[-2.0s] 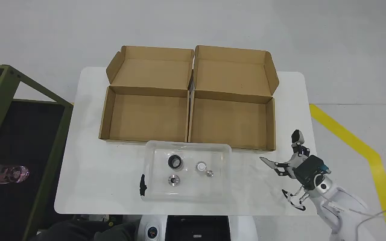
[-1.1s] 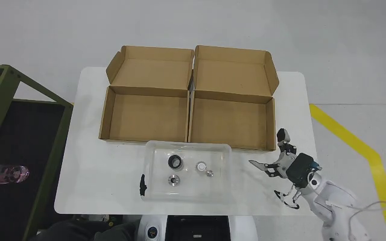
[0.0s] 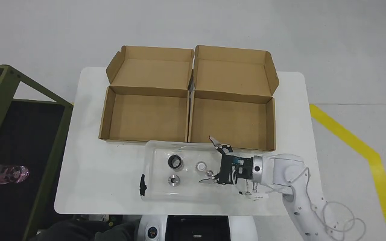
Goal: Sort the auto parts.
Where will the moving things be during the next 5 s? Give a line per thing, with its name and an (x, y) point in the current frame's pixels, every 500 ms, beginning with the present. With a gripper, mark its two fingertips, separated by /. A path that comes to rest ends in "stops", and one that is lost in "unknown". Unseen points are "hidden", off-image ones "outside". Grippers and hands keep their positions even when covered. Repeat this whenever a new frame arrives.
small white bottle: (201, 167) (201, 167) (201, 167) (201, 167) (197, 166) (190, 161) (206, 135) (215, 119) (214, 107) (209, 105) (206, 108)
robot's right gripper: (200, 184)/(207, 139) (196, 192)/(198, 148) (196, 189)/(197, 153) (195, 177)/(196, 159) (191, 172)/(191, 160) (186, 169)/(186, 155) (201, 141)/(204, 127) (210, 123)/(215, 111) (208, 109)/(213, 99) (202, 107)/(207, 98) (197, 112)/(203, 101)

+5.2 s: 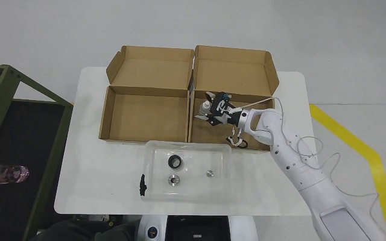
small silver metal fitting: (209, 174) (209, 174) (209, 174) (209, 174) (209, 174) (209, 174) (209, 174) (208, 173) (206, 172) (196, 168) (184, 159)
robot's right gripper: (195, 119)/(205, 95) (196, 126)/(210, 89) (200, 154)/(207, 109) (200, 188)/(201, 141) (201, 197)/(200, 153) (206, 193)/(207, 152) (207, 192)/(206, 157) (208, 186)/(208, 164) (207, 176)/(207, 171) (195, 171)/(195, 165) (183, 160)/(183, 154)

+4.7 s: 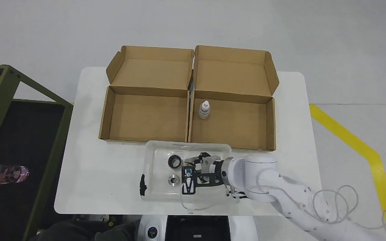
small silver metal fitting: (189, 165) (180, 155) (192, 139) (203, 133) (215, 125) hidden hidden hidden hidden hidden (218, 116)
robot's right gripper: (188, 168)/(188, 163) (181, 157)/(181, 151) (192, 140)/(193, 134) (200, 137)/(202, 131) (213, 128)/(215, 123) (217, 123)/(218, 118) (217, 121)/(218, 116) (217, 121)/(218, 115) (212, 123)/(216, 108) (209, 128)/(214, 108) (188, 160)/(192, 126)

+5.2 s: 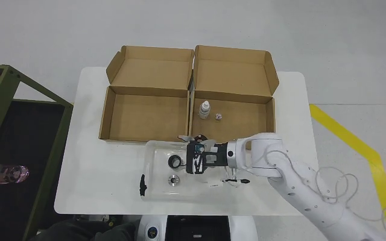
black cylindrical sleeve: (176, 162) (176, 162) (176, 162) (176, 162) (176, 162) (175, 162) (171, 160) (166, 157) (166, 142) (166, 125) (168, 118)
robot's right gripper: (179, 170)/(181, 136) (169, 182)/(168, 152) (171, 178)/(171, 150) (173, 172)/(174, 149) (172, 172)/(173, 150) (171, 171)/(171, 154) (165, 172)/(165, 154) (162, 169)/(162, 150) (164, 156)/(165, 136) (163, 136)/(165, 116) (161, 124)/(163, 106)

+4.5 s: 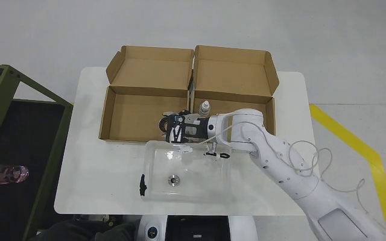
black cylindrical sleeve: (166, 125) (168, 118) (169, 112) (171, 109) stops
robot's right gripper: (163, 136)/(165, 116) (161, 124)/(163, 106) (163, 118)/(167, 103) (165, 115)/(169, 100) (161, 116)/(166, 94) (155, 131)/(160, 97) (155, 169)/(157, 131) (157, 186)/(156, 150) (165, 194)/(164, 160) (171, 197)/(169, 166) (173, 192)/(171, 167)

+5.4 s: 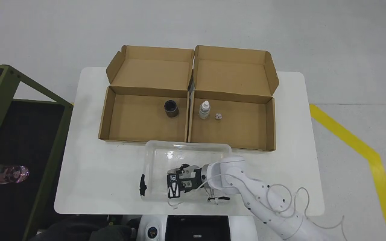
silver metal ring: (174, 180) (172, 171) (170, 162) (169, 150) (169, 135) (168, 126) (165, 121) (165, 122) hidden hidden hidden
robot's right gripper: (171, 185)/(170, 173) (165, 184)/(164, 172) (162, 175)/(163, 162) (165, 157)/(167, 143) (164, 139)/(167, 126) (162, 129)/(165, 117) (160, 126)/(162, 115) (160, 128)/(161, 118) (162, 131)/(163, 121) (164, 132)/(165, 121) (161, 133)/(162, 118)

